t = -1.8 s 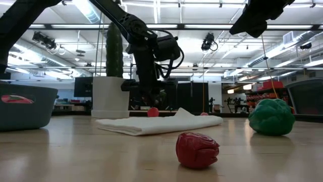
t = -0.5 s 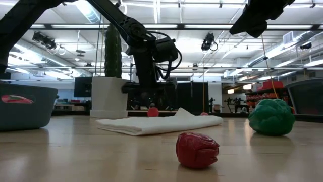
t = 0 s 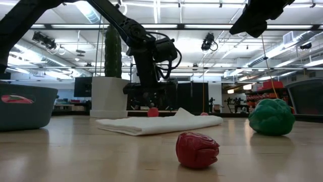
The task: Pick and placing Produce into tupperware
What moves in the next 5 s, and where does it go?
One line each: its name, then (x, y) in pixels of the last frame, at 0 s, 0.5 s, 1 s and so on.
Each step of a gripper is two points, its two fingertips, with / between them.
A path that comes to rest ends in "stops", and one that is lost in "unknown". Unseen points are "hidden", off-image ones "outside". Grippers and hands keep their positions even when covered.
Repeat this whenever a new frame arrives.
red toy strawberry: (153, 113) (153, 113) (151, 113) (153, 113) (130, 90) (88, 67) (36, 67) (16, 82) hidden hidden hidden
robot's left gripper: (153, 108)/(161, 108) (155, 108)/(160, 108) (157, 108)/(158, 108) (161, 108)/(161, 108) (162, 79)/(162, 79) (94, 60)/(94, 60) (51, 53)/(51, 53) (37, 79)/(39, 79) (35, 75)/(42, 78) (75, 74)/(80, 78) (87, 77)/(92, 80)
robot's right gripper: (231, 33)/(231, 34) (231, 33)/(231, 34) (231, 33)/(231, 34) (231, 33)/(231, 34) (232, 34)/(232, 35) (232, 35)/(231, 35) (231, 34)/(231, 35) (232, 34)/(231, 35) (232, 34)/(231, 35) (230, 60)/(229, 61) (207, 76)/(209, 78)

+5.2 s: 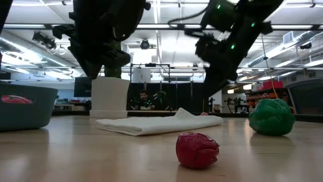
small pink toy fruit: (204, 116) hidden hidden (150, 44) (66, 57) (32, 69) (32, 82) (31, 95) (31, 100) stops
robot's left gripper: (89, 78)/(94, 80) (91, 77)/(95, 80) (97, 74)/(101, 76) (122, 31)/(124, 32) outside outside outside outside (127, 1)/(130, 1) (123, 37)/(125, 39) (121, 42)/(122, 43)
robot's right gripper: (202, 96)/(206, 96) (202, 119)/(208, 119) (200, 112)/(202, 112) (148, 40)/(149, 44) (40, 46)/(46, 50) (28, 89)/(34, 90) (22, 69)/(38, 74) (165, 52)/(165, 55) (240, 8)/(238, 12) (305, 63)/(283, 59) (255, 58)/(233, 51)

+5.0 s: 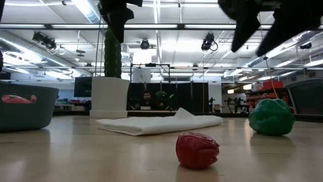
green toy artichoke: (272, 117) (272, 117) (272, 117) (272, 117) (272, 117) (272, 117) (272, 117) (267, 117) (265, 117) (265, 117) (262, 117)
robot's left gripper: (121, 42)/(122, 43) (125, 41)/(127, 43) (142, 36)/(145, 37) (157, 27)/(161, 26) (161, 24)/(165, 23) stops
robot's right gripper: (255, 58)/(233, 51) (271, 60)/(239, 57) (283, 45)/(245, 43) (305, 56)/(258, 56) outside/(273, 81) (318, 106)/(257, 87) (308, 124)/(256, 102) (294, 125)/(245, 104) (284, 140)/(236, 118) (283, 140)/(238, 121) (282, 139)/(244, 124)

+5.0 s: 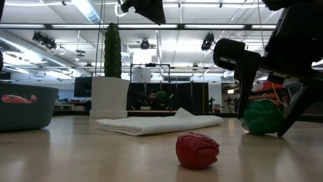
green toy artichoke: (262, 117) (221, 85) (135, 40) (83, 34) (54, 56) (25, 77) (12, 86) (8, 86) stops
dark red pepper with stem: (197, 150) (197, 150) (197, 150) (197, 150) (197, 150) (197, 150) (197, 150) (197, 150) (194, 150) (187, 150) (181, 151)
robot's left gripper: (161, 24)/(165, 22) outside outside outside outside stops
robot's right gripper: (282, 139)/(244, 124) (238, 112)/(209, 95) (145, 36)/(139, 29) (26, 12)/(42, 14) outside outside/(19, 76) outside/(22, 64) (144, 59)/(142, 65) (215, 77)/(176, 77) (226, 125)/(182, 116) (221, 157)/(180, 138)

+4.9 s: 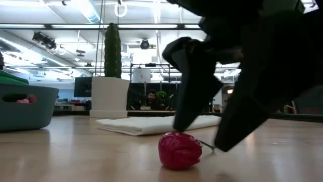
dark red pepper with stem: (181, 151) (181, 151) (173, 148) (107, 67) (46, 26) (15, 37) hidden hidden hidden hidden hidden
robot's left gripper: outside outside outside outside outside outside outside outside outside (100, 13)/(103, 10) (115, 14)/(117, 9)
robot's right gripper: (224, 151)/(182, 133) (210, 155)/(179, 139) (194, 149)/(193, 148) (105, 66)/(105, 66) (73, 29)/(73, 29) (28, 61)/(28, 61) (30, 75)/(38, 75) (127, 50)/(128, 53) outside (275, 4)/(271, 10) outside

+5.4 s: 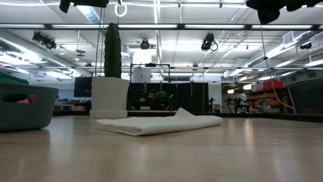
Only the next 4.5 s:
robot's left gripper: (107, 5)/(109, 1) (111, 17)/(112, 13) (94, 9)/(96, 5) (89, 20)/(90, 16) (89, 20)/(88, 16) (76, 19)/(75, 15) (77, 26)/(76, 22) (77, 37)/(75, 34) (76, 41)/(75, 38) (76, 41)/(75, 37)
robot's right gripper: outside/(246, 7) (268, 22)/(257, 30) (257, 47)/(251, 52) (258, 50)/(252, 56) (258, 28)/(251, 37) (269, 6)/(259, 17) (263, 12)/(254, 22) (262, 27)/(254, 37) stops

